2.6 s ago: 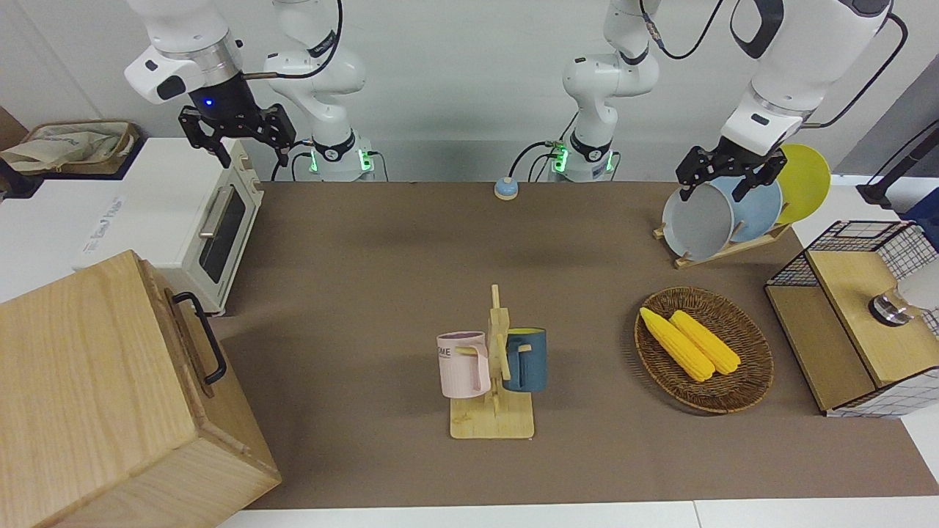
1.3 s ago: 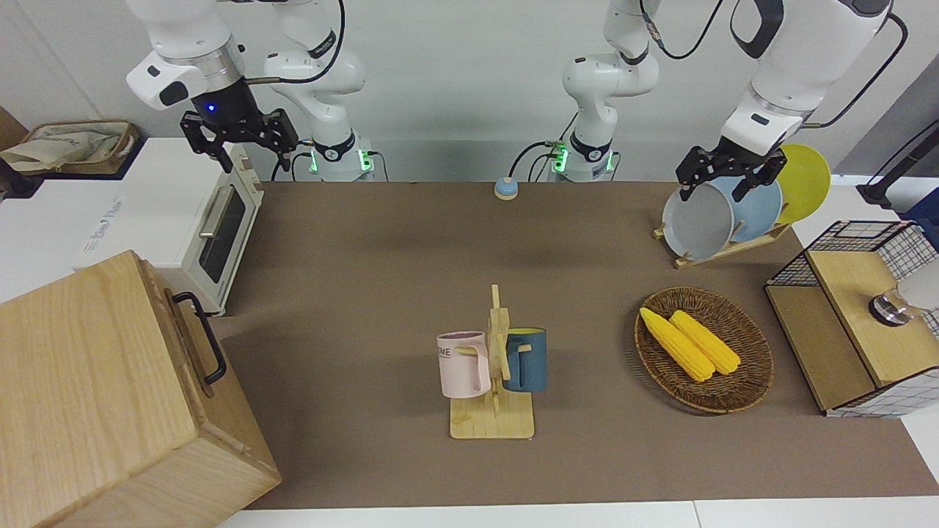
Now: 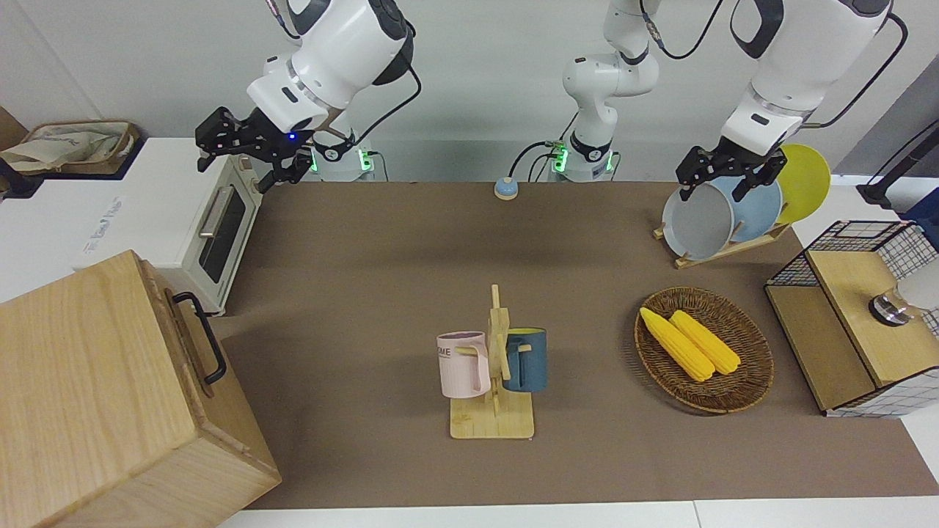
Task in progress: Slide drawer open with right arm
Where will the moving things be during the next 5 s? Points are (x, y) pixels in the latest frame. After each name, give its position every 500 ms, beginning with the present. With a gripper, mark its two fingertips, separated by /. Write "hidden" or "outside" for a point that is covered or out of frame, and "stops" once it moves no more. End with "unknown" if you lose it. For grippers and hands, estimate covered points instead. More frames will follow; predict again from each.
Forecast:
wooden drawer with black handle: (111, 393) (111, 393) (111, 393) (111, 393) (111, 393) (111, 393) (111, 393) (111, 393) (111, 393) (121, 388) (135, 382)
robot's right gripper: (206, 167)/(262, 187) (202, 194)/(251, 215) (210, 239)/(250, 259) (219, 269)/(254, 290) (218, 284)/(247, 309) (209, 296)/(233, 321) (191, 306)/(215, 331) (203, 319)/(228, 341) (190, 329)/(207, 344) (193, 338)/(198, 342) (201, 334)/(206, 339)

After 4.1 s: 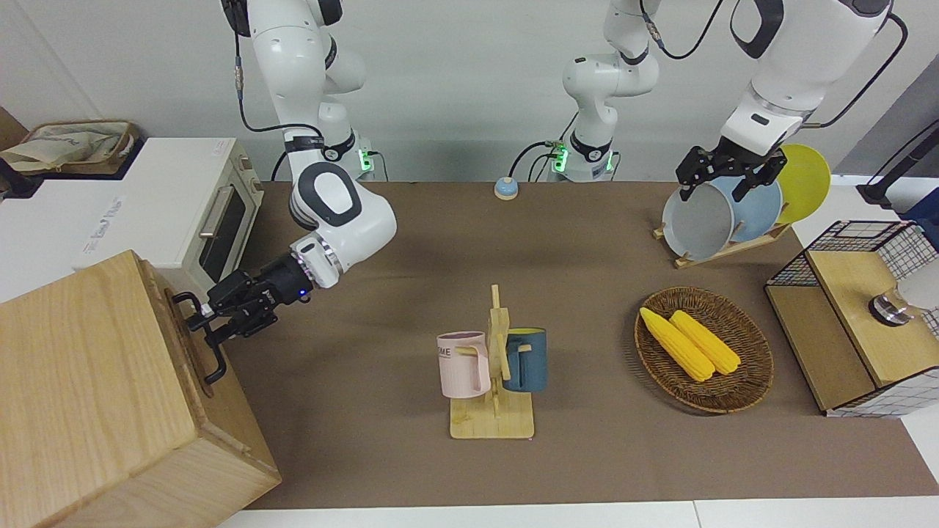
wooden drawer with black handle: (111, 393) (125, 387) (138, 380) (151, 374) (175, 362) (238, 330) (263, 318) (261, 318) stops
small green box: hidden hidden hidden (187, 340) (212, 328) (279, 296) (304, 285) stops
robot's right gripper: (190, 334)/(200, 343) (193, 338)/(198, 342) (211, 329)/(216, 334) (254, 307)/(258, 312) (295, 287)/(298, 292) (325, 273)/(328, 278) (352, 260)/(355, 265) (354, 260)/(357, 268) (361, 245)/(371, 274) (365, 242)/(378, 272) (382, 228)/(409, 255)

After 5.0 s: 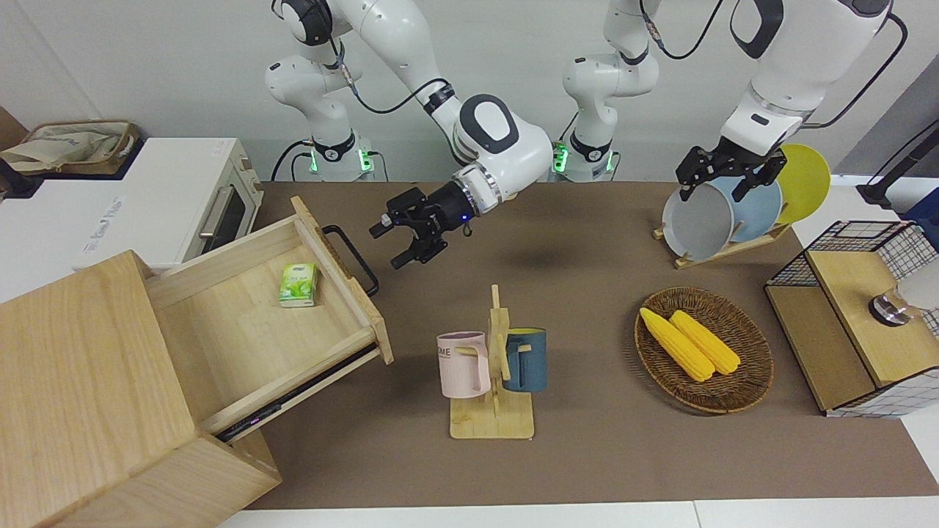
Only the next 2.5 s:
robot's right gripper: (382, 228)/(409, 255) (375, 201)/(419, 221) (328, 169)/(382, 181) (252, 172)/(308, 174) (229, 179)/(285, 177) (219, 194)/(274, 191)

